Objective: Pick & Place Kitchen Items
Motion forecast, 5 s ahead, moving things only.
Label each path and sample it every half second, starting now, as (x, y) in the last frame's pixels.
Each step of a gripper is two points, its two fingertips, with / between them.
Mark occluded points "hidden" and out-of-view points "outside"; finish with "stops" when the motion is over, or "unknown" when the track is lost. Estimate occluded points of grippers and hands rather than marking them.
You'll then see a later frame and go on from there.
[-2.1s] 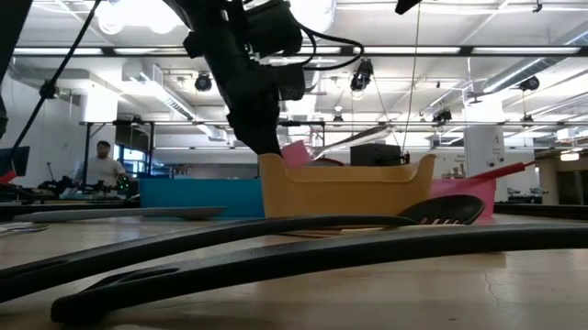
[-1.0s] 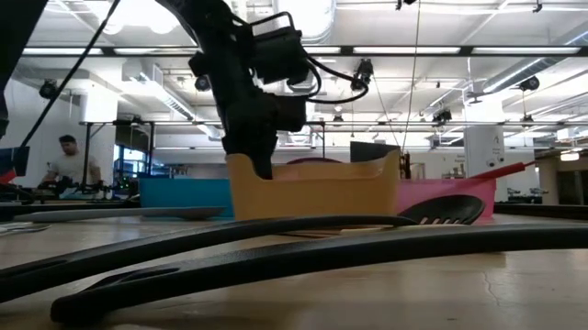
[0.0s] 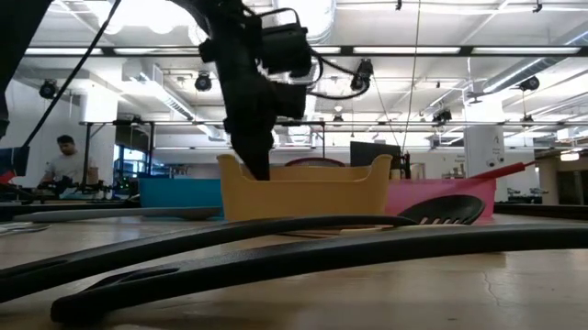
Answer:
robot's left gripper: (264, 185)/(264, 180) (265, 114)/(264, 103) (255, 37)/(253, 25) outside (190, 9)/outside (171, 62)/(163, 61) (131, 120)/(128, 122) (135, 161)/(130, 164) (145, 196)/(139, 199) (144, 216)/(138, 219) (135, 221)/(133, 222)
robot's right gripper: outside outside outside (426, 1)/(425, 1) (419, 19)/(419, 20) (425, 22)/(425, 23) (414, 13)/(414, 14) stops

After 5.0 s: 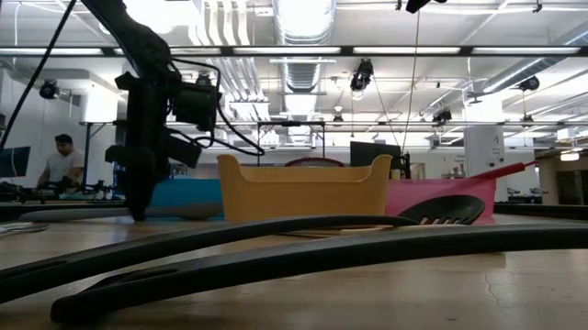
gray serving spoon: (124, 213) (105, 168) (152, 86) hidden hidden hidden hidden hidden hidden hidden hidden
robot's left gripper: (135, 221)/(133, 222) (106, 184)/(105, 183) (180, 59)/(177, 55) outside outside outside outside outside outside outside outside
robot's right gripper: (412, 11)/(411, 11) (412, 11)/(412, 12) outside outside outside outside outside outside outside outside outside

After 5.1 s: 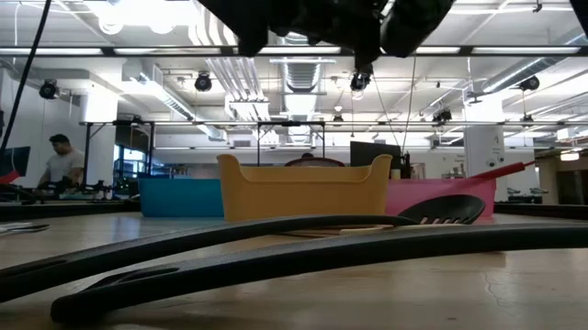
gray serving spoon: hidden hidden hidden hidden hidden hidden (231, 0) (234, 0) (232, 2) (254, 1) (367, 8)
robot's right gripper: outside outside outside outside outside/(185, 16) outside/(219, 23) outside outside outside outside (352, 9)/(353, 9)

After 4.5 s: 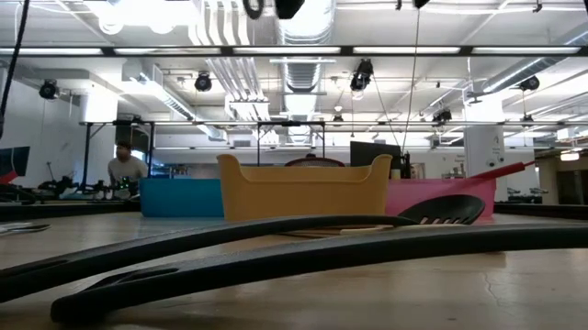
gray serving spoon: (254, 1) (367, 8) (384, 47) (397, 82) (415, 107) (428, 135) (430, 156) (433, 170) (437, 177) (438, 179) hidden
robot's right gripper: outside (352, 9)/(353, 9) (414, 80)/(416, 79) (432, 102)/(433, 100) (455, 122)/(456, 120) (476, 140)/(476, 138) (468, 158)/(467, 156) (473, 168)/(471, 166) (471, 174)/(470, 172) (476, 175)/(470, 164) (470, 162)/(468, 154)

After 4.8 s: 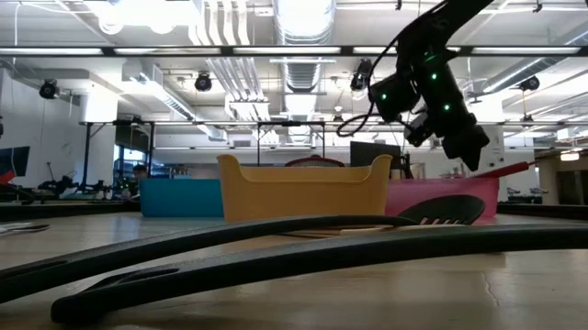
robot's left gripper: outside outside outside outside outside (194, 110)/(179, 99) (165, 154)/(150, 144) (167, 154)/(153, 144) (166, 155)/(152, 145) (166, 156)/(152, 146) (171, 153)/(157, 143)
robot's right gripper: (475, 169)/(469, 158) (455, 139)/(458, 136) (440, 71)/(440, 75) (510, 70)/(509, 71) (541, 109)/(539, 109) outside outside outside outside outside outside

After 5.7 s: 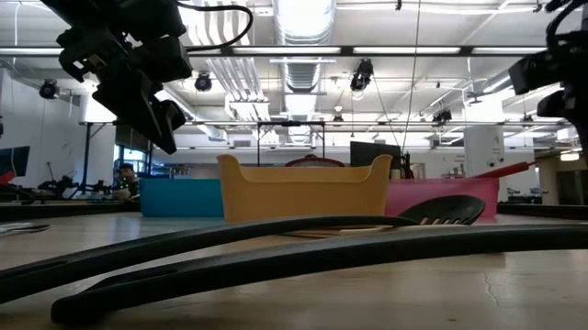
yellow spatula with clear handle: hidden hidden hidden hidden (565, 220) (512, 161) (446, 87) (380, 13) (361, 12) (342, 11) (342, 11)
robot's left gripper: (173, 152)/(159, 142) (173, 152)/(159, 141) (173, 152)/(159, 141) (173, 152)/(159, 141) (173, 151)/(159, 141) (174, 151)/(160, 141) (178, 149)/(168, 138) (262, 14)/outside outside outside outside
robot's right gripper: outside outside outside outside outside outside (442, 70)/(442, 70) (377, 32)/(378, 31) (339, 27)/(339, 28) stops

